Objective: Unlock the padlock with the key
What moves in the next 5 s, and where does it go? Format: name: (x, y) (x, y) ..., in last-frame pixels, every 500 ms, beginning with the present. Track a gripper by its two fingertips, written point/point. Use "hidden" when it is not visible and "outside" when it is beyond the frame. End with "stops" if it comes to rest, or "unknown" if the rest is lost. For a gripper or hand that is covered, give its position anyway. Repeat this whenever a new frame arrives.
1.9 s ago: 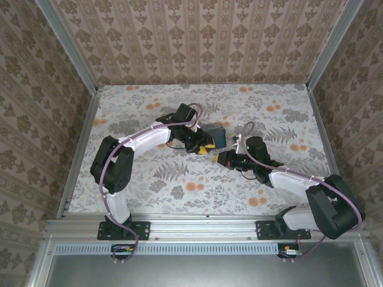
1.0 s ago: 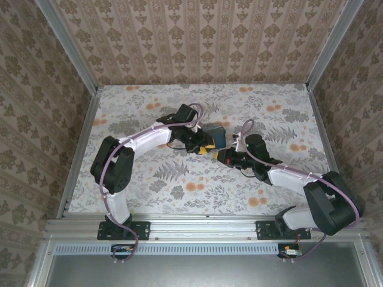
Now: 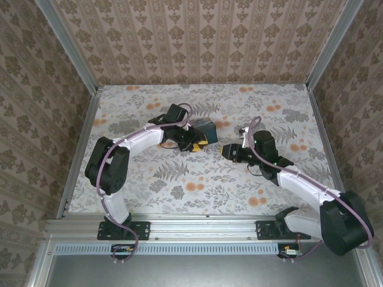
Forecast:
robot's right gripper: (220, 149)/(223, 150) (212, 156)/(216, 152) (207, 151)/(210, 146) (203, 150)/(206, 146) (204, 151)/(208, 145) (206, 150)/(209, 145) (205, 151)/(208, 146) (203, 150)/(205, 146) (204, 148)/(204, 148) (210, 142)/(210, 142) (209, 148)/(214, 144)

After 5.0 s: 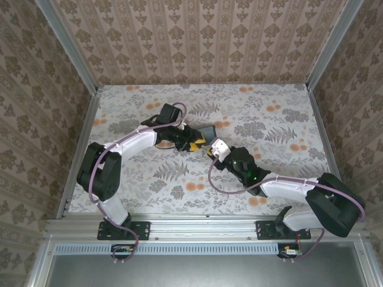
blue Starry Night tin box: (197, 137) (197, 137) (197, 137) (196, 136) (195, 135) (196, 134) (195, 132) (193, 132) stops
small dark padlock: (199, 145) (199, 145) (199, 144) (198, 144) (200, 143) (204, 142) (207, 140) (205, 141) (205, 146) stops
robot's left gripper: (201, 146)/(204, 142) (201, 146)/(204, 142) (200, 146)/(203, 142) (200, 146)/(203, 142) (201, 143)/(202, 141) (196, 144)/(201, 138) (177, 131)/(185, 127) (171, 124)/(182, 124) (167, 121)/(178, 121) (164, 119)/(176, 119) (166, 118)/(177, 117)
robot's right gripper: (209, 148)/(214, 144) (206, 149)/(209, 145) (202, 149)/(205, 145) (202, 148)/(204, 145) (203, 146)/(204, 145) (204, 145)/(205, 145) (208, 143)/(209, 143) (208, 144)/(209, 144) (210, 152)/(214, 152) (206, 140)/(214, 139) (206, 144)/(214, 143)

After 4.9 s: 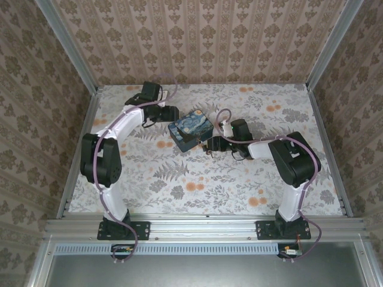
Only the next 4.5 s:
blue Starry Night tin box: (191, 130) (191, 130) (191, 130) (192, 129) (194, 128) (195, 128) (196, 129) (197, 130) (188, 128) (183, 127)
small dark padlock: (205, 148) (205, 148) (205, 148) (206, 146) (208, 143) (212, 138) (218, 139) (224, 142) stops
small keys on ring: (209, 153) (210, 153) (210, 153) (210, 154) (209, 153) (210, 147) (213, 145) (218, 144) stops
robot's left gripper: (166, 117)/(177, 116) (167, 120)/(178, 120) (167, 118)/(178, 118) (172, 122)/(182, 121) (175, 125)/(185, 124) (177, 126)/(186, 124) (178, 128)/(188, 126) (166, 121)/(176, 118) (164, 126)/(174, 123) (138, 123)/(157, 117)
robot's right gripper: (207, 143)/(214, 142) (201, 147)/(210, 146) (203, 148)/(209, 146) (203, 146)/(208, 146) (206, 142)/(210, 144) (212, 135)/(215, 137) (223, 135)/(231, 141) (217, 131)/(229, 134) (195, 128)/(204, 130) (197, 126)/(213, 130)

